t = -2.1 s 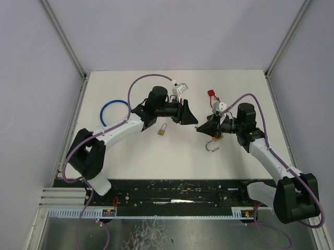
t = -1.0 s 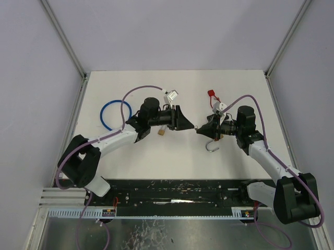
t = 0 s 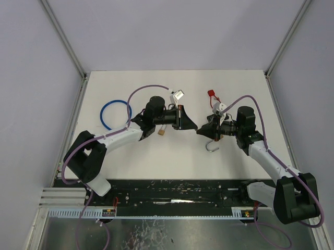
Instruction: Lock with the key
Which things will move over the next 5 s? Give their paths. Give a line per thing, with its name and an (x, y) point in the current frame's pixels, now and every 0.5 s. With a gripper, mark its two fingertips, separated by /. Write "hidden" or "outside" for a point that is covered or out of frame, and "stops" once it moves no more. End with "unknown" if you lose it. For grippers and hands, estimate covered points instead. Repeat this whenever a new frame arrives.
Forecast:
small silver keys: (196, 129) (196, 130) (197, 131) (197, 132) (197, 132) (197, 132) (196, 132) (196, 131) (197, 128) (193, 129) (189, 129)

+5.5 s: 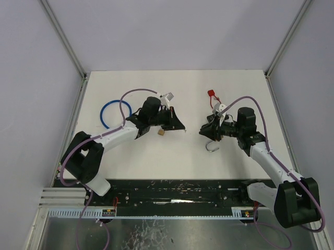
small silver keys: (185, 130) (177, 138) (175, 141) (175, 141) (175, 141) (175, 141) hidden hidden hidden hidden (177, 134)
robot's left gripper: (185, 127)/(185, 127) (174, 138)/(174, 138) (173, 134)/(175, 134) (139, 126)/(154, 122) (139, 129)/(152, 124) (139, 129)/(152, 124) (138, 129)/(152, 124) (139, 128)/(152, 124) (140, 129)/(153, 124) (141, 128)/(153, 124) (151, 123)/(160, 119)
robot's right gripper: (200, 132)/(201, 129) (201, 136)/(203, 132) (200, 142)/(202, 134) (193, 137)/(189, 129) (182, 139)/(176, 134) (178, 138)/(174, 135) (179, 139)/(175, 136) (180, 141)/(176, 138) (179, 141)/(176, 139) (177, 140)/(177, 140) (178, 134)/(178, 134)

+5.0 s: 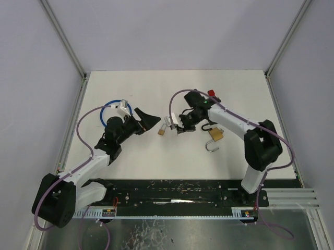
small silver keys: (177, 134) (186, 131) (183, 133) (176, 136) (174, 136) (178, 136) stops
small brass padlock: (162, 130) (162, 130) (162, 130) (162, 130) hidden (161, 131) (167, 127) (174, 123) (179, 125) (179, 126) (181, 129)
robot's left gripper: (152, 122)/(160, 118) (165, 119)/(170, 117) (165, 122)/(171, 120) (151, 129)/(161, 128) (157, 132)/(165, 132) (158, 131)/(163, 131) (160, 131)/(164, 133) (171, 125)/(174, 128) (177, 125)/(179, 129) (169, 125)/(177, 137) (170, 130)/(176, 139)
robot's right gripper: (179, 132)/(179, 132) (189, 126)/(189, 126) (189, 131)/(189, 131) (177, 133)/(177, 133) (175, 133)/(175, 133) (178, 134)/(180, 132) (184, 127)/(186, 124) (182, 122)/(185, 120) (183, 121)/(184, 121) (184, 121)/(184, 121) (186, 126)/(186, 126)

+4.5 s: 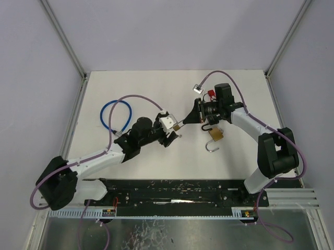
red cable padlock: (214, 99) (214, 99) (214, 99) (214, 99) (214, 99) hidden (214, 99) (214, 99) (214, 99) (212, 98) (207, 96)
robot's left gripper: (171, 124)/(178, 135) (168, 130)/(175, 139) (184, 134)/(184, 134) (178, 129)/(180, 134) (158, 119)/(165, 123) (154, 118)/(162, 121) (149, 111)/(161, 114) (148, 112)/(161, 113) (150, 113)/(162, 114) (155, 111)/(166, 115) (159, 105)/(170, 113)
robot's right gripper: (183, 122)/(183, 122) (186, 125)/(186, 125) (186, 128)/(186, 128) (187, 127)/(187, 127) (182, 124)/(182, 124) (180, 122)/(184, 122) (199, 107)/(206, 103) (208, 104)/(215, 101) (210, 105)/(212, 105) (212, 104)/(212, 104) (209, 91)/(209, 91)

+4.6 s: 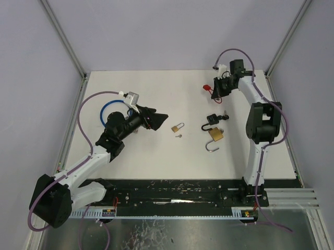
red cable padlock: (212, 93) (206, 97) (202, 104) (202, 112) (200, 115) (201, 116) (201, 116) (201, 116) (203, 113) (205, 105) (208, 102)
robot's left gripper: (157, 110)/(168, 114) (161, 104)/(171, 111) (170, 103)/(181, 116) (178, 110)/(187, 127) (180, 107)/(190, 122) (173, 101)/(181, 106) (178, 102)/(184, 105) (180, 105)/(186, 106) (180, 109)/(186, 108) (172, 102)/(180, 103) (164, 103)/(173, 103)
robot's right gripper: (212, 98)/(212, 98) (207, 96)/(207, 96) (210, 112)/(210, 112) (212, 119)/(212, 119) (211, 122)/(211, 122) (211, 122)/(211, 122) (211, 122)/(211, 122) (211, 121)/(211, 121) (213, 119)/(213, 119) (213, 111)/(213, 111) (214, 109)/(214, 109)

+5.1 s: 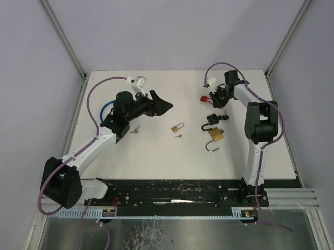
black padlock with keys: (212, 121) (212, 121) (212, 121) (212, 121) (212, 121) (211, 118) (208, 112) (202, 114) (198, 120) (196, 125) (196, 126)
robot's left gripper: (163, 104)/(172, 104) (161, 103)/(170, 103) (157, 102)/(166, 103) (154, 101)/(164, 102) (155, 102)/(165, 103) (159, 102)/(168, 102) (177, 114)/(183, 111) (181, 113)/(190, 123) (186, 116)/(190, 135) (189, 121)/(190, 132) (191, 126)/(192, 132)
robot's right gripper: (215, 106)/(215, 106) (214, 104)/(217, 100) (221, 120)/(219, 106) (217, 125)/(212, 111) (216, 125)/(212, 115) (216, 123)/(213, 115) (212, 114)/(212, 104) (206, 118)/(206, 108) (201, 127)/(199, 117) (200, 131)/(198, 121) (200, 131)/(198, 121)

